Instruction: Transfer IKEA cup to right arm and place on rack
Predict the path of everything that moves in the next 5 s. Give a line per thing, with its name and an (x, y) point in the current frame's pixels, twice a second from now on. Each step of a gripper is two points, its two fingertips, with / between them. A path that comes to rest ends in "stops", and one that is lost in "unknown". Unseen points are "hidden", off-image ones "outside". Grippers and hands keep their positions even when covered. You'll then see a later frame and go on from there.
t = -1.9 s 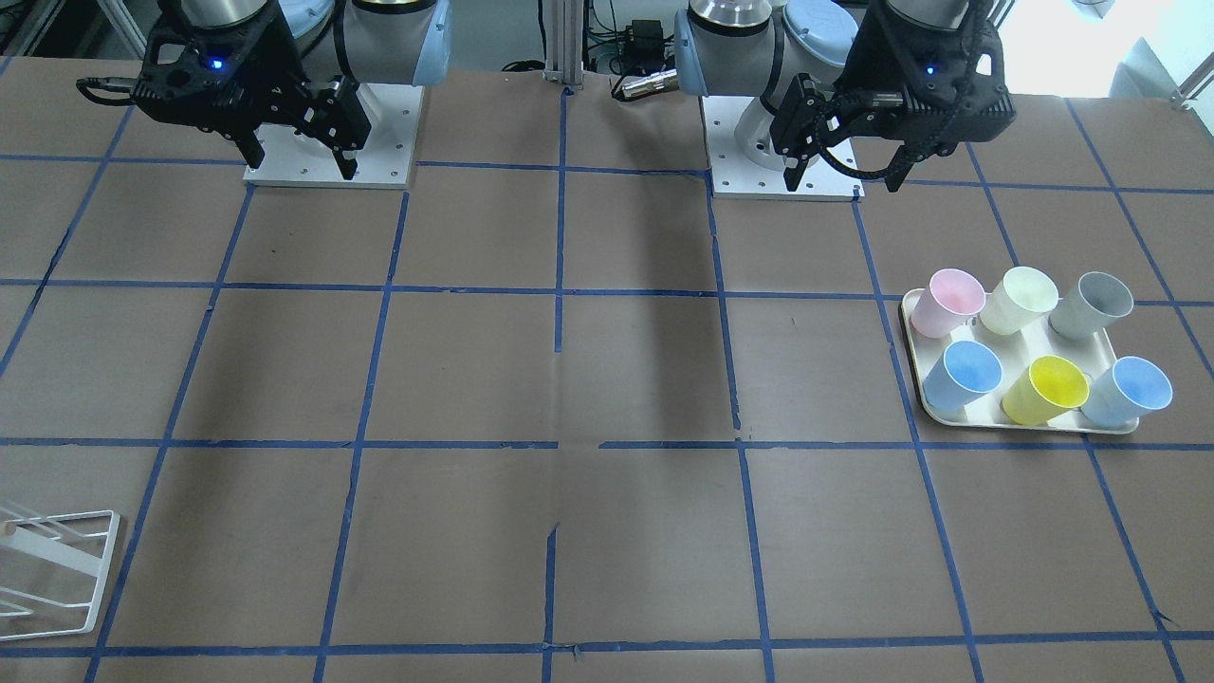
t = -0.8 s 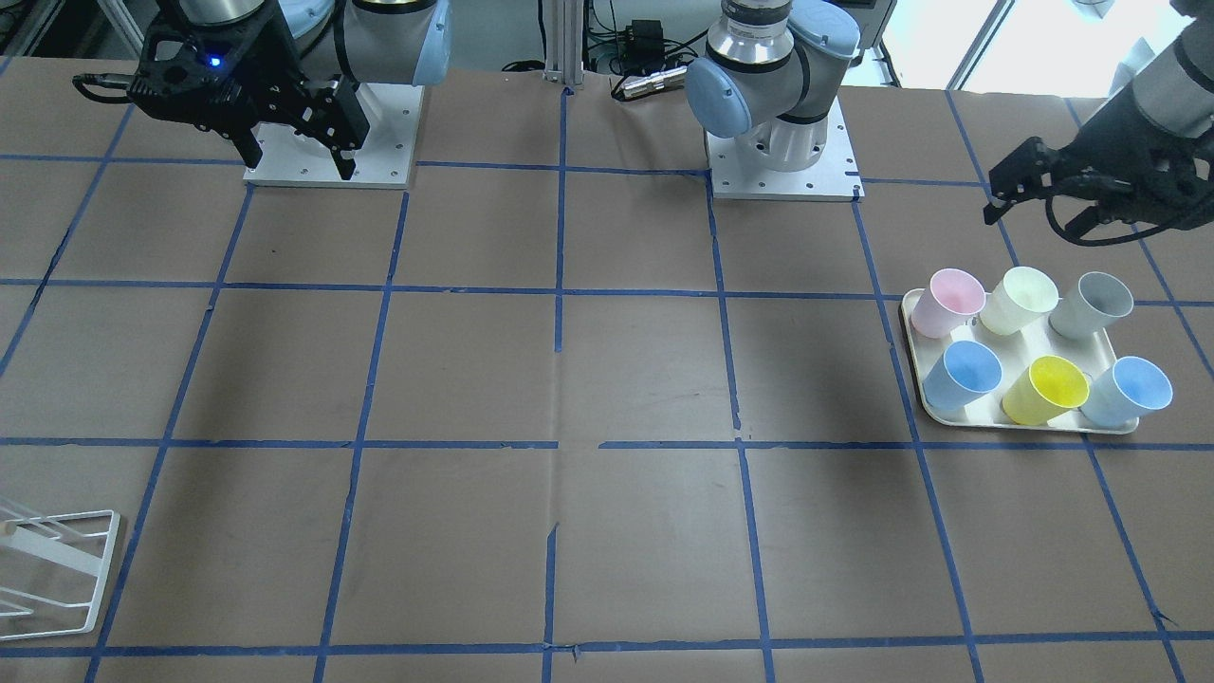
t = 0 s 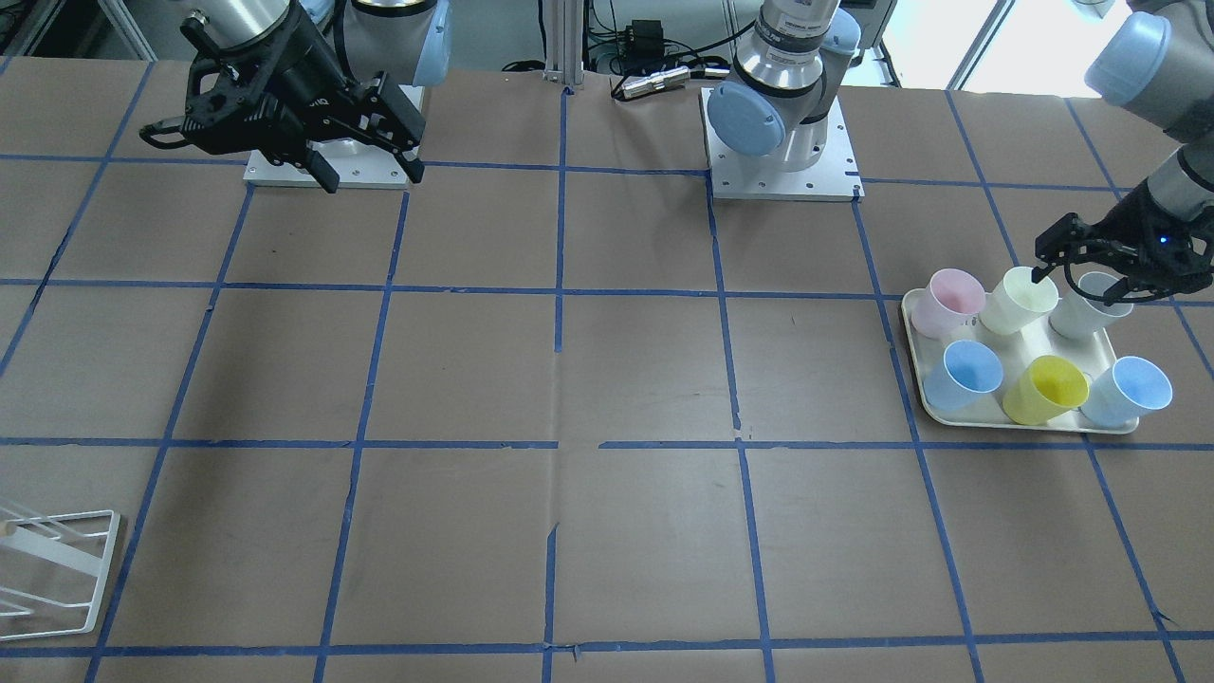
white plastic cup: (1019, 300) (1019, 300) (1018, 300) (1016, 300) (1015, 300) (1015, 300) (1018, 301) (1023, 302) (1028, 303) (1006, 280) (969, 243)
robot's left gripper: (1103, 299)/(1036, 279) (1105, 312)/(1041, 291) (1092, 319)/(1033, 297) (1080, 323)/(1029, 302) (1069, 323)/(1030, 306) (1058, 322)/(1033, 312) (1055, 322)/(1036, 315) (1049, 319)/(1046, 318) (1060, 314)/(1058, 313) (1083, 279)/(1081, 278) (1029, 248)/(1027, 247)
robot's right gripper: (409, 178)/(333, 185) (471, 145)/(414, 182) (493, 105)/(466, 166) (501, 91)/(493, 166) (496, 76)/(504, 153) stops

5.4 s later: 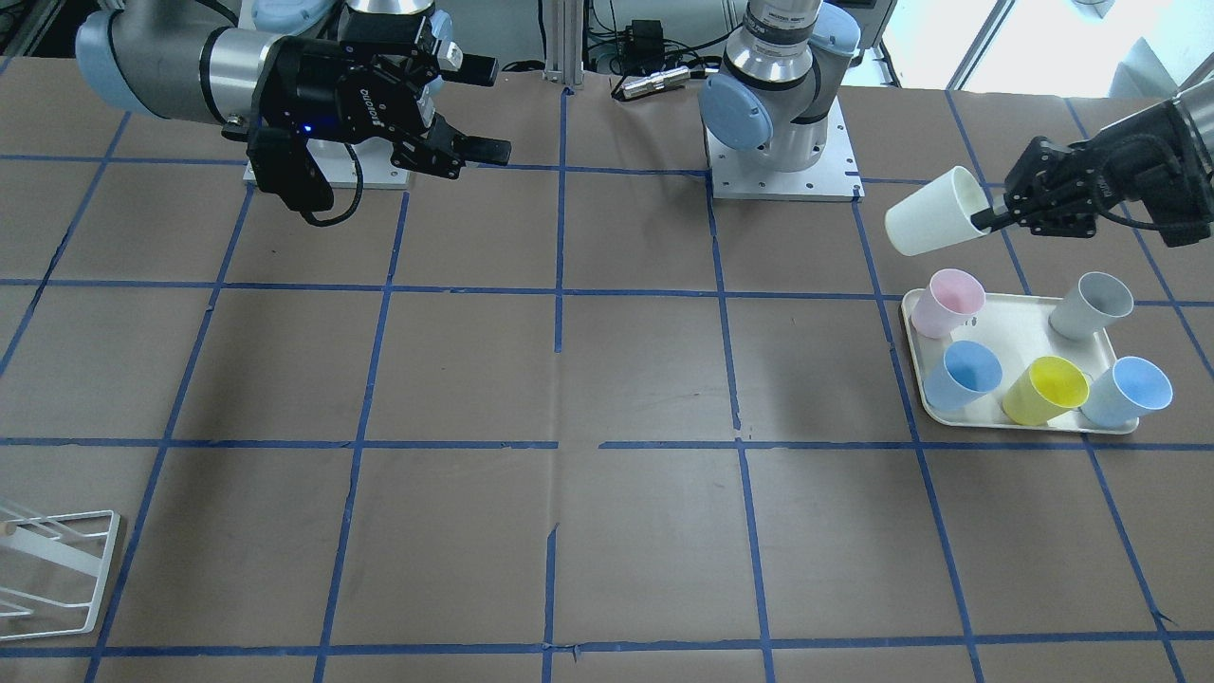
white plastic cup: (937, 212) (772, 156) (699, 148) (637, 146) (593, 141) (575, 133) stops
robot's left gripper: (918, 212)/(917, 210) (784, 180)/(784, 178) (673, 181)/(673, 179) (629, 176)/(630, 174) (609, 169)/(609, 168) (602, 163)/(602, 161) stops
robot's right gripper: (493, 81)/(507, 152) (493, 91)/(507, 159) (493, 92)/(508, 159) (496, 100)/(509, 165) (499, 108)/(512, 170) (509, 110)/(520, 169) (518, 103)/(528, 161) (524, 97)/(533, 153) (543, 92)/(549, 144) stops

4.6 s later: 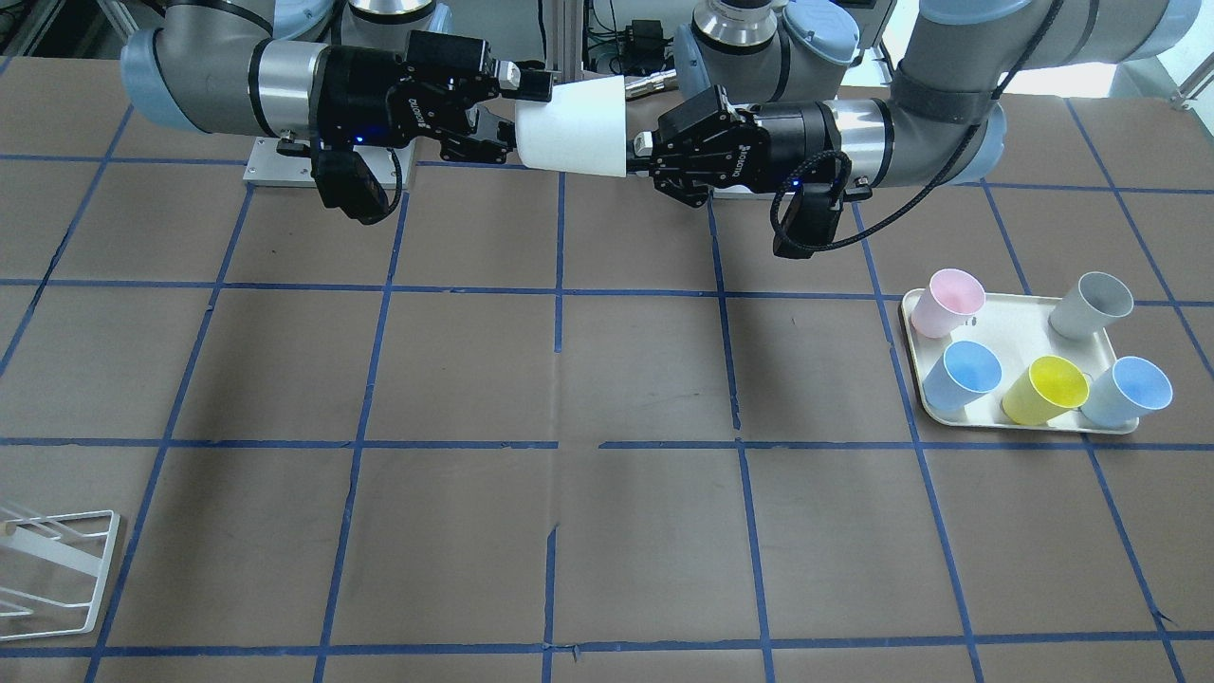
white plastic cup: (573, 127) (575, 128) (570, 132) (548, 140) (516, 153) (396, 202) (294, 238) (196, 278) (58, 359) (23, 405) (2, 439)
robot's left gripper: (601, 159)/(601, 157) (601, 159)/(601, 158) (601, 160)/(601, 158) (601, 163)/(602, 154) (617, 184)/(622, 125) (638, 197)/(642, 137) (679, 242)/(653, 193) (729, 297)/(670, 264) (798, 317)/(717, 300) (853, 288)/(760, 278) (854, 276)/(762, 272)
robot's right gripper: (547, 93)/(553, 138) (546, 94)/(552, 137) (549, 100)/(554, 137) (546, 102)/(551, 139) (495, 119)/(506, 156) (384, 177)/(388, 205) (276, 206)/(241, 227) (154, 272)/(93, 291) (51, 337)/outside outside outside

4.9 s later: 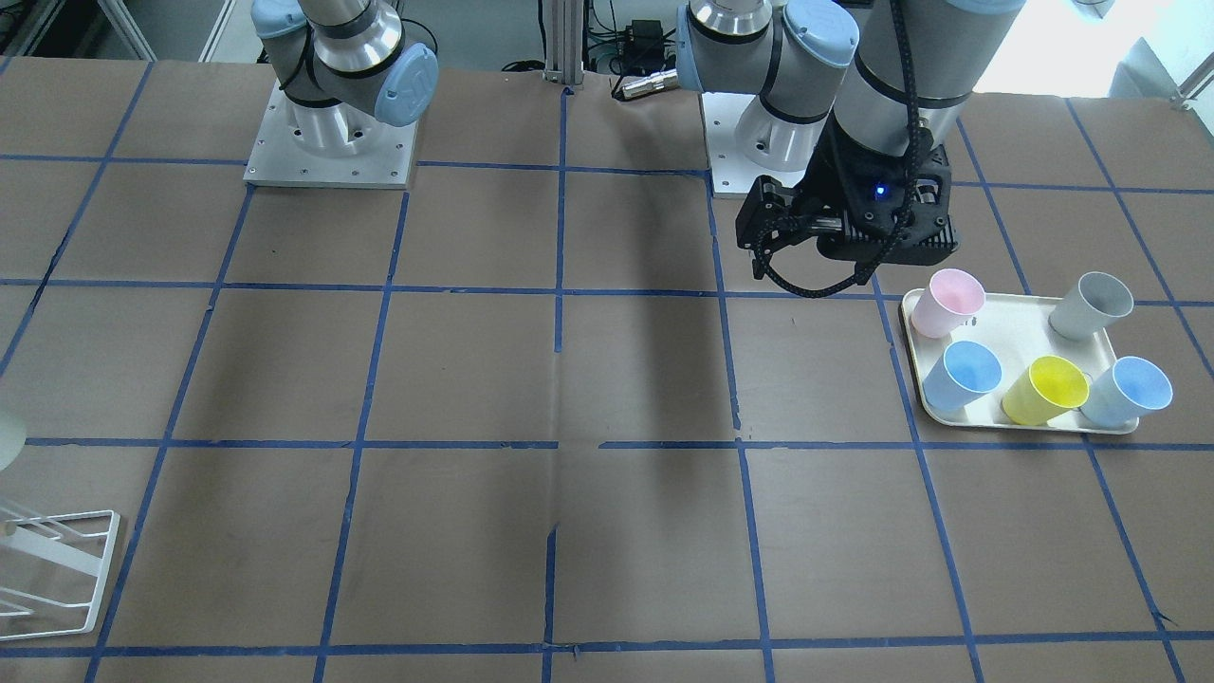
white plastic cup: (2, 436) (4, 447) (12, 457) (20, 468) (24, 473) stops
robot's right gripper: outside outside (3, 423)/outside (20, 430)/outside (31, 436)/outside (35, 442)/outside (43, 437)/outside (31, 402)/outside (106, 301)/(12, 312) (270, 273)/(179, 277) (334, 206)/(245, 209)

